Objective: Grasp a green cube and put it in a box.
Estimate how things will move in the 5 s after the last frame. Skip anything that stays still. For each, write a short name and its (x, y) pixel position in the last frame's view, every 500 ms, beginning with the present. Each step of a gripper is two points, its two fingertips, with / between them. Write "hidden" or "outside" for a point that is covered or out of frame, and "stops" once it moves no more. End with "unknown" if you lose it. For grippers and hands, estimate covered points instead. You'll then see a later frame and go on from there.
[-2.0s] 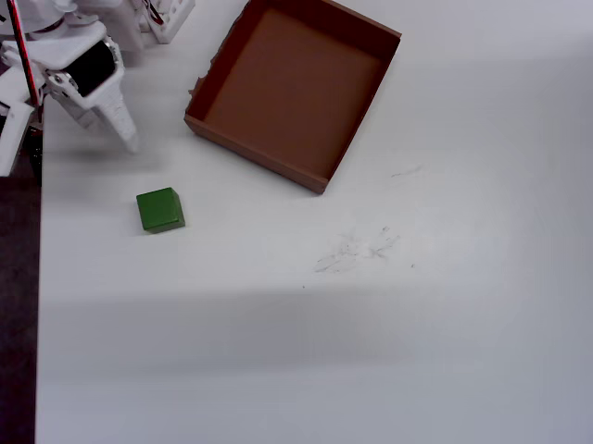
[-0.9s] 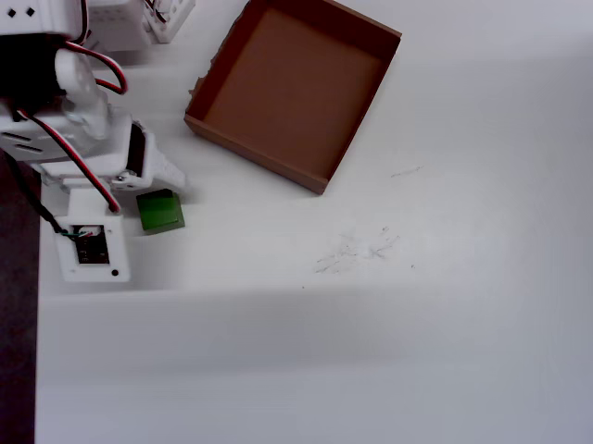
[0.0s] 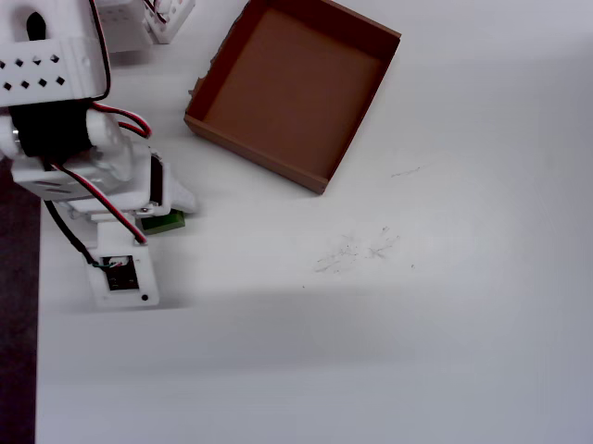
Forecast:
green cube: (160, 210) (160, 211) (165, 195) (171, 176) hidden (267, 127) (266, 128) hidden hidden hidden hidden
white robot gripper: (196, 209)/(135, 213) (185, 207)/(139, 212) (190, 189)/(144, 197) (210, 150)/(167, 167) (251, 120)/(212, 144) (289, 105)/(250, 133) (294, 98)/(246, 131) (289, 100)/(241, 131) (286, 101)/(238, 132) (278, 102)/(229, 132) (255, 102)/(204, 127)

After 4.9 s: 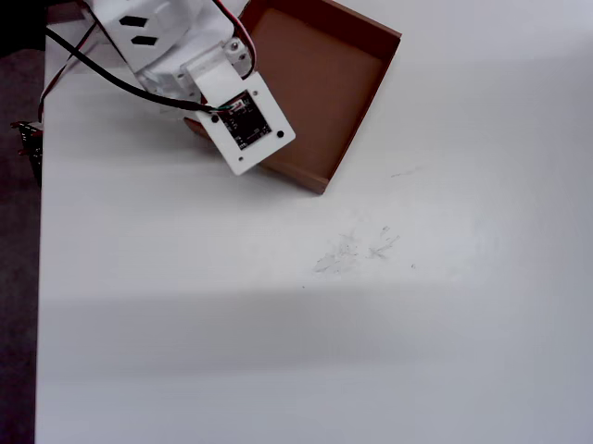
white robot gripper: (268, 102)/(217, 130) (206, 105)/(152, 117) (150, 116)/(106, 117) (143, 140)/(103, 132) stops

